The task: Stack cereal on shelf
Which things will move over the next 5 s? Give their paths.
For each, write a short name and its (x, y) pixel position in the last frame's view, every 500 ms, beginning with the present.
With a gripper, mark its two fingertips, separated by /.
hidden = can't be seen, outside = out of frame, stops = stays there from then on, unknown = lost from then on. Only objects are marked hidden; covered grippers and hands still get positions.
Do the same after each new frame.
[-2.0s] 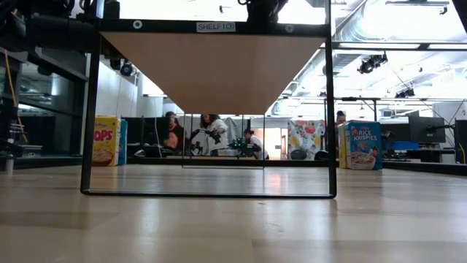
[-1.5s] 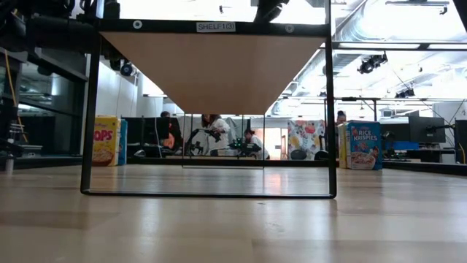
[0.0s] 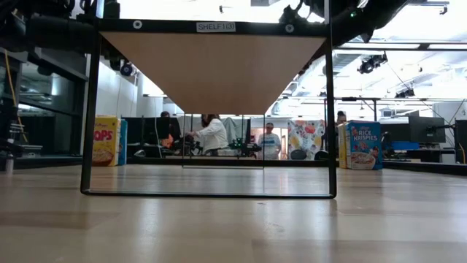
robot's right gripper: (260, 77)/(260, 77) (262, 79)/(262, 79) (256, 80)/(256, 80) (255, 77)/(255, 77) (255, 79)/(255, 79) (258, 88)/(258, 88) (250, 92)/(250, 92) (259, 93)/(259, 93) (259, 91)/(259, 91) (251, 80)/(251, 80) (247, 73)/(247, 73)

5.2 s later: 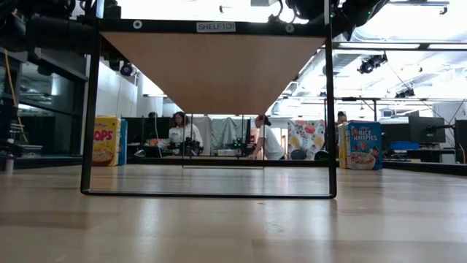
robot's left gripper: (162, 40)/(162, 40) (162, 39)/(162, 39) (162, 39)/(162, 39) (162, 39)/(162, 39) (162, 39)/(162, 39) (163, 39)/(163, 39) (178, 51)/(178, 51) (199, 67)/(199, 67) (197, 74)/(197, 74) (198, 73)/(198, 73) (198, 67)/(198, 67)
robot's right gripper: (251, 80)/(251, 80) (248, 78)/(248, 78) (240, 85)/(240, 85) (238, 79)/(238, 79) (243, 68)/(243, 68) (258, 66)/(258, 66) (245, 65)/(245, 65) (238, 74)/(238, 74) (239, 76)/(239, 76) (240, 76)/(240, 76) (239, 72)/(239, 72)

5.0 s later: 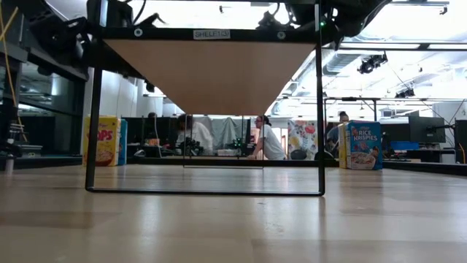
blue Rice Krispies box: (364, 145) (364, 145) (364, 145) (364, 145) (364, 145) (362, 145) (347, 145) (335, 145) (335, 145) (335, 145) (326, 91)
robot's left gripper: (198, 67)/(198, 67) (178, 27)/(178, 27) stops
robot's right gripper: (239, 72)/(239, 72) (264, 61)/(264, 61) (319, 98)/(328, 95) (355, 116)/(363, 110) (360, 122)/(364, 117) (362, 132)/(365, 125) (347, 127)/(357, 126) (326, 109)/(334, 111) (330, 122)/(332, 121) (334, 139)/(334, 138) (338, 131)/(338, 130)

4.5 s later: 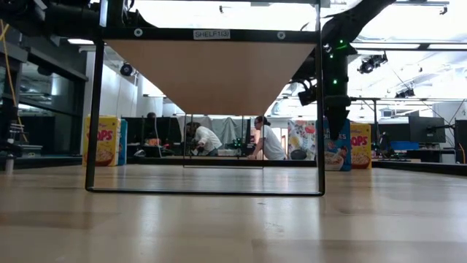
blue Rice Krispies box: (335, 145) (326, 91) (309, 41) (261, 9) hidden hidden (253, 53) stops
robot's right gripper: (334, 139)/(334, 138) (338, 131)/(338, 130) (309, 23)/(308, 32) (268, 11)/(267, 17) (255, 51)/(255, 56) (251, 44)/(249, 50) (265, 10)/(262, 19) (309, 27)/(307, 30) (287, 53)/(286, 53) (271, 57)/(271, 57) (269, 61)/(269, 61)

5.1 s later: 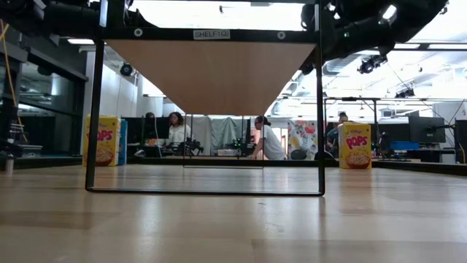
robot's left gripper: (175, 26)/(175, 26) (175, 26)/(175, 26) (175, 27)/(175, 27) (175, 25)/(175, 25) (175, 25)/(175, 25) (175, 26)/(175, 26) (175, 34)/(175, 34) (214, 62)/(214, 62) (229, 74)/(229, 74) (232, 69)/(232, 69) (222, 62)/(222, 62)
robot's right gripper: (269, 63)/(269, 63) (270, 72)/(270, 72) (265, 78)/(265, 78) (264, 75)/(264, 75) (265, 77)/(265, 77) (253, 87)/(253, 87) (271, 90)/(271, 90) (274, 72)/(274, 72) (274, 72)/(274, 72) (272, 72)/(272, 72) (265, 77)/(265, 77)

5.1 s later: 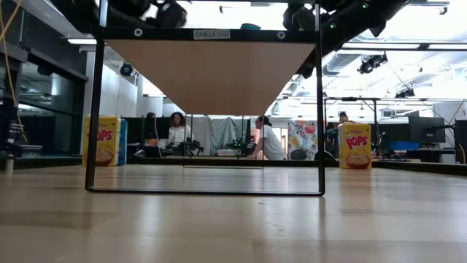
robot's left gripper: (215, 54)/(215, 54) (175, 62)/(175, 62) (185, 75)/(185, 75) (190, 88)/(190, 88) (191, 86)/(191, 86) (187, 83)/(187, 83) (191, 78)/(191, 78) (191, 81)/(191, 81) (195, 74)/(195, 74) stops

